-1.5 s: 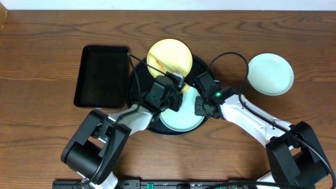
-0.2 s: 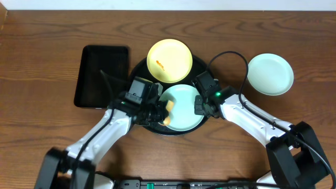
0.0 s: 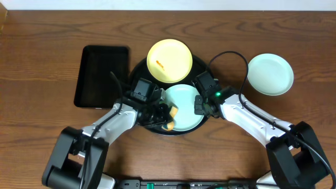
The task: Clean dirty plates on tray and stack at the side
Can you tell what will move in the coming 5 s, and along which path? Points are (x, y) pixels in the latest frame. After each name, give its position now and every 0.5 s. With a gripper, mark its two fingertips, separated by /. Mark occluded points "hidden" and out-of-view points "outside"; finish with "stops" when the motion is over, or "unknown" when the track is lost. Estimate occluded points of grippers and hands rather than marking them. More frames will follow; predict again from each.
yellow and green sponge: (171, 118) (172, 114) (173, 110) (164, 101) (140, 83) (116, 66) (107, 67) (101, 73) (121, 86) (158, 102) (175, 105)
mint green plate: (182, 108) (182, 108) (182, 108) (182, 103) (184, 90) (186, 78) (186, 77) (186, 79) (190, 74) (197, 65) (200, 63)
robot's left gripper: (171, 120)/(172, 119) (175, 117)/(175, 117) (173, 111)/(174, 111) (174, 110)/(175, 110) (185, 86)/(185, 86) (130, 57)/(131, 57) (99, 72)/(99, 72) (99, 75)/(100, 74) (117, 79)/(117, 78) (167, 105)/(168, 105) (177, 107)/(178, 107)
robot's right gripper: (204, 107)/(204, 107) (204, 107)/(204, 107) (204, 107)/(204, 107) (204, 107)/(204, 107) (204, 107)/(204, 107) (208, 78)/(208, 78) (207, 70)/(207, 70) (201, 70)/(201, 70) (225, 69)/(225, 69) stops

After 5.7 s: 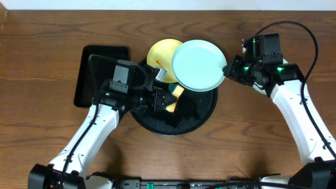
yellow and green sponge: (174, 98) (174, 92) (164, 86) (141, 77) (124, 80) (121, 84) (120, 86) stops
mint green plate: (199, 65) (200, 63) (201, 68) (202, 70) (197, 88) (189, 82) (198, 78) (234, 76) (270, 74) stops
robot's left gripper: (175, 98)/(176, 98) (176, 92)/(177, 92) (166, 85)/(167, 85) (144, 77)/(145, 77) (125, 80)/(126, 80) (119, 86)/(120, 86) (119, 88)/(120, 88) stops
robot's right gripper: (224, 69)/(224, 69) (224, 70)/(224, 70) (225, 71)/(225, 71) (227, 73)/(227, 73) (220, 81)/(220, 81) (203, 80)/(203, 80) (237, 66)/(237, 66) (305, 74)/(305, 74) (285, 75)/(298, 83) (238, 40)/(258, 34) (190, 39)/(201, 31)

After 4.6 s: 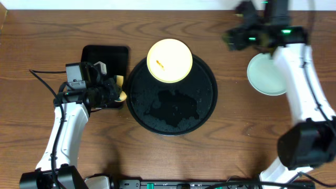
yellow and green sponge: (120, 88) (120, 89) (120, 89) (120, 90) (119, 90) (119, 87) (119, 87) (119, 88) (119, 87) (125, 86) (135, 84)
yellow plate: (170, 61) (170, 61) (167, 63) (167, 65) (182, 81) (169, 98) (169, 98) (169, 99) (168, 99) (169, 96) (173, 91)
robot's left gripper: (119, 89)/(120, 89) (119, 90)/(121, 89) (119, 90)/(121, 89) (118, 92)/(120, 91) (118, 91)/(120, 91) (118, 88)/(119, 88) (118, 88)/(119, 88) (118, 89)/(119, 88) (118, 89)/(119, 88) (118, 80)/(119, 80) (120, 74)/(121, 74)
robot's right gripper: (222, 36)/(241, 28) (190, 40)/(197, 35) (179, 52)/(184, 48) (183, 50)/(183, 50) (202, 68)/(202, 68) (191, 92)/(193, 93) (186, 91)/(193, 90) (186, 92)/(191, 91) (188, 95)/(189, 95) (192, 88)/(192, 88) (199, 85)/(199, 85)

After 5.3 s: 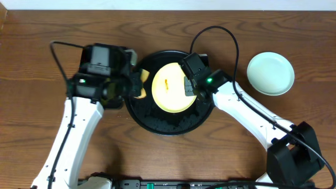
yellow and green sponge: (141, 83) (151, 90) (159, 97) (164, 103) (167, 106) (167, 105) (166, 99) (169, 91) (169, 89) (167, 90) (166, 91)
yellow plate: (175, 88) (175, 92) (174, 96) stops
robot's left gripper: (140, 84)/(141, 84) (151, 87)/(152, 87) (161, 96)/(162, 97) (165, 105)/(166, 105) (170, 110)/(171, 110) (168, 108)/(169, 108) (165, 98)/(166, 98) (166, 86)/(168, 86) (170, 88)/(171, 88) (167, 90)/(168, 91) (166, 92)/(167, 92)
robot's right gripper: (197, 83)/(197, 83) (196, 93)/(196, 93) (197, 96)/(197, 96) stops

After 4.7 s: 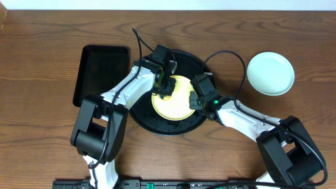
yellow and green sponge: (166, 90) (168, 93) (171, 94) (167, 89) (163, 90) (164, 92) (164, 92) (164, 93) (177, 99) (161, 74) (163, 86)
robot's left gripper: (166, 90)/(168, 90) (166, 93)/(168, 94) (176, 104)/(177, 104) (151, 69)/(152, 69) (159, 86)/(160, 87) (166, 97)/(167, 98) (166, 100)/(167, 100) (163, 96)/(164, 96) (179, 101)/(179, 101) (139, 67)/(140, 67) (162, 86)/(163, 86)

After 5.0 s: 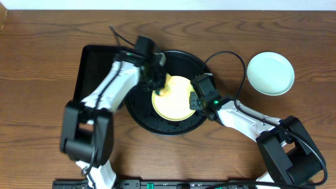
yellow and green sponge: (163, 86) (164, 88) (164, 93) (156, 95) (126, 57) (108, 68) (107, 73) (110, 77) stops
yellow plate: (174, 98) (174, 98) (174, 98) (174, 98) (176, 93) (183, 73) (184, 64) (203, 61) (256, 60) (289, 71) (288, 78)
robot's left gripper: (162, 86)/(163, 86) (167, 90)/(168, 91) (162, 92)/(163, 92) (164, 106)/(165, 107) (118, 56)/(119, 56) (101, 70)/(103, 70) (105, 75)/(107, 74) (97, 70)/(114, 66) (89, 50)/(110, 46) stops
robot's right gripper: (198, 97)/(198, 97) (198, 97)/(198, 97) (197, 97)/(197, 97) (198, 97)/(198, 97) (197, 94)/(197, 94) (207, 60)/(207, 60) (203, 63)/(203, 63) (214, 63)/(214, 63) (294, 64)/(294, 64) (308, 72)/(319, 81) (266, 73)/(285, 78)

